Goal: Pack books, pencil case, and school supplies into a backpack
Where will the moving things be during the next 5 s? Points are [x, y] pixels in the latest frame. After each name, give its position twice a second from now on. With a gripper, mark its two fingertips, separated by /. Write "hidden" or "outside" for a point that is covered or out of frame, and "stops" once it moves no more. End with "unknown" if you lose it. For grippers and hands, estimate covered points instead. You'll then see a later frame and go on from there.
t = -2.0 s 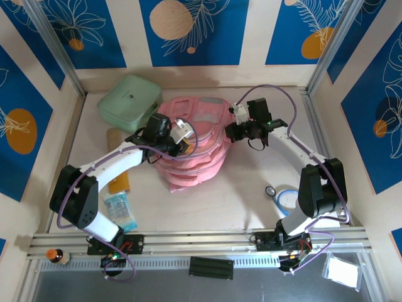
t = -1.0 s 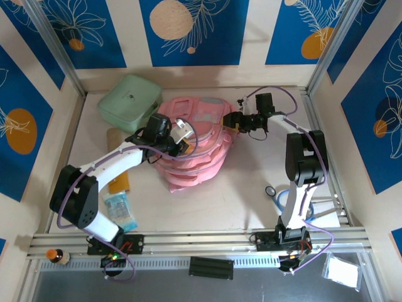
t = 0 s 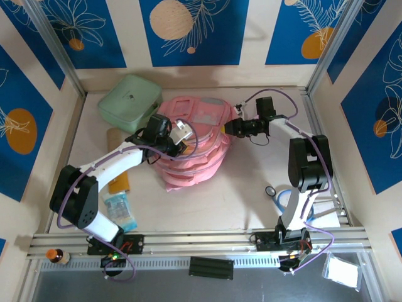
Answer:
left gripper: [191, 148]/[189, 152] [191, 148]/[189, 152] [191, 148]/[189, 152] [190, 148]/[188, 152] [190, 148]/[188, 152] [191, 148]/[189, 151] [191, 147]/[190, 151] [193, 144]/[192, 147] [195, 141]/[194, 144] stops
right gripper: [221, 129]/[222, 132] [222, 129]/[223, 132] [218, 131]/[219, 134] [220, 134]/[221, 137] [220, 136]/[221, 139] [222, 137]/[224, 140] [221, 139]/[223, 142] [214, 147]/[216, 150] [212, 148]/[216, 154] [216, 142]/[223, 152] [215, 136]/[222, 148]

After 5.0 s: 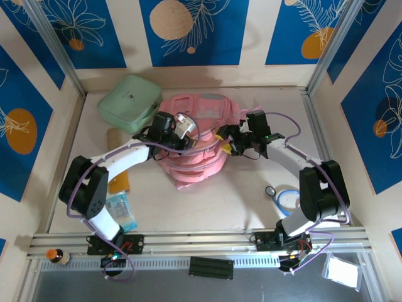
left gripper: [197, 140]/[195, 143] [197, 141]/[195, 144] [197, 141]/[195, 144] [185, 137]/[194, 152] [196, 144]/[206, 159] [203, 142]/[208, 154] [204, 148]/[206, 152] [200, 150]/[201, 154] [187, 156]/[186, 159] [191, 157]/[190, 160] [210, 158]/[209, 161]
right gripper: [215, 136]/[222, 148] [213, 133]/[220, 145] [207, 131]/[217, 147] [203, 135]/[212, 146] [204, 137]/[211, 145] [204, 138]/[211, 145] [204, 138]/[211, 145] [205, 139]/[212, 145] [210, 140]/[215, 147] [211, 139]/[219, 150] [214, 139]/[221, 152]

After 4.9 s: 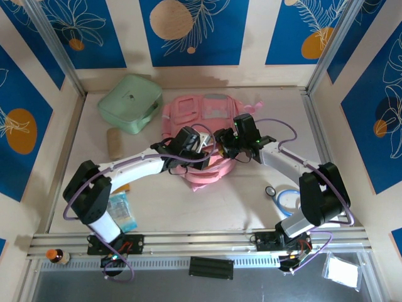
pink backpack: [203, 137] [207, 137] [211, 137] [215, 137] stops
left gripper: [210, 157]/[209, 160] [211, 159]/[210, 162] [212, 160]/[211, 163] [214, 161]/[213, 164] [214, 160]/[214, 163] [207, 161]/[206, 164] [193, 153]/[191, 156] [186, 134]/[185, 137] [174, 130]/[173, 138] [144, 137]/[149, 145] [119, 147]/[132, 147]
right gripper: [213, 140]/[220, 152] [219, 138]/[225, 148] [225, 136]/[229, 145] [231, 134]/[234, 141] [230, 133]/[234, 140] [231, 133]/[234, 140] [232, 133]/[236, 141] [233, 135]/[238, 142] [239, 134]/[246, 149] [242, 136]/[253, 153] [234, 134]/[248, 150]

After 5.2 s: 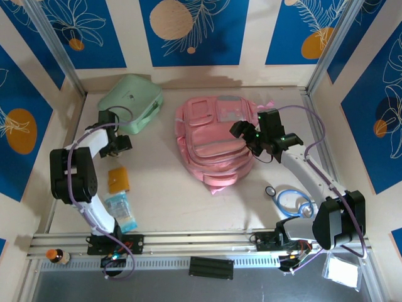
tan pencil case: [114, 143] [114, 143] [114, 143] [119, 134] [180, 130] [199, 130] [208, 131] [250, 124] [264, 129] [268, 131] [271, 133]
left gripper: [109, 151]/[126, 147] [107, 156]/[125, 151] [110, 155]/[119, 151] [120, 149]/[127, 146] [179, 143]/[181, 148] [189, 140]/[196, 150] [186, 138]/[200, 152] [209, 141]/[211, 159] [221, 148]/[217, 162] [223, 152]/[219, 159] [222, 144]/[219, 148]
right gripper: [231, 133]/[246, 149] [231, 133]/[246, 149] [231, 133]/[246, 149] [226, 134]/[242, 149] [206, 126]/[218, 137] [207, 125]/[215, 133] [212, 126]/[218, 132] [250, 123]/[254, 128] [264, 128]/[267, 132] [267, 129]/[270, 133] [270, 132]/[273, 136]

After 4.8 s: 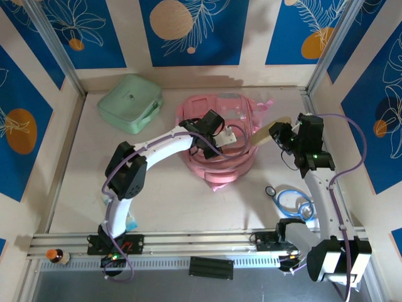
tan pencil case: [270, 131] [272, 136] [253, 139] [237, 134] [233, 131] [231, 132] hidden hidden hidden hidden hidden
left gripper: [223, 150]/[220, 154] [220, 135]/[217, 139] [225, 121]/[222, 125] [229, 116]/[227, 120] [230, 116]/[227, 120] [231, 116]/[228, 121] [232, 115]/[229, 125] [234, 115]/[231, 128] [197, 119]/[198, 130] [192, 119]/[190, 130] [195, 119]/[189, 130]
right gripper: [269, 130]/[273, 134] [271, 135]/[274, 139] [255, 136]/[258, 142] [239, 132]/[242, 139] [234, 132]/[239, 141] [238, 133]/[244, 146] [251, 133]/[257, 148] [263, 133]/[269, 150] [252, 130]/[262, 147] [243, 131]/[255, 147] [235, 134]/[248, 148]

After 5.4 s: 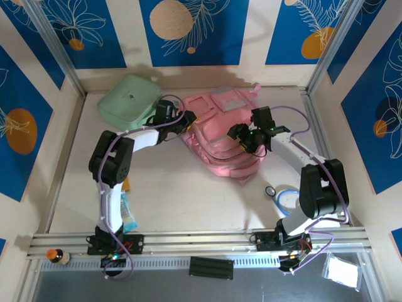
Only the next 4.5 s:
left gripper: [197, 119]/[188, 130] [191, 129]/[188, 133] [197, 134]/[195, 138] [199, 134]/[196, 138] [199, 134]/[196, 138] [199, 135]/[197, 138] [200, 135]/[197, 139] stops
right gripper: [228, 135]/[242, 149] [228, 134]/[242, 146] [230, 130]/[242, 139] [214, 140]/[223, 149] [206, 143]/[212, 152] [201, 146]/[204, 154] [203, 149]/[205, 152] [207, 150]/[209, 153] [210, 153]/[212, 156] [214, 155]/[215, 159]

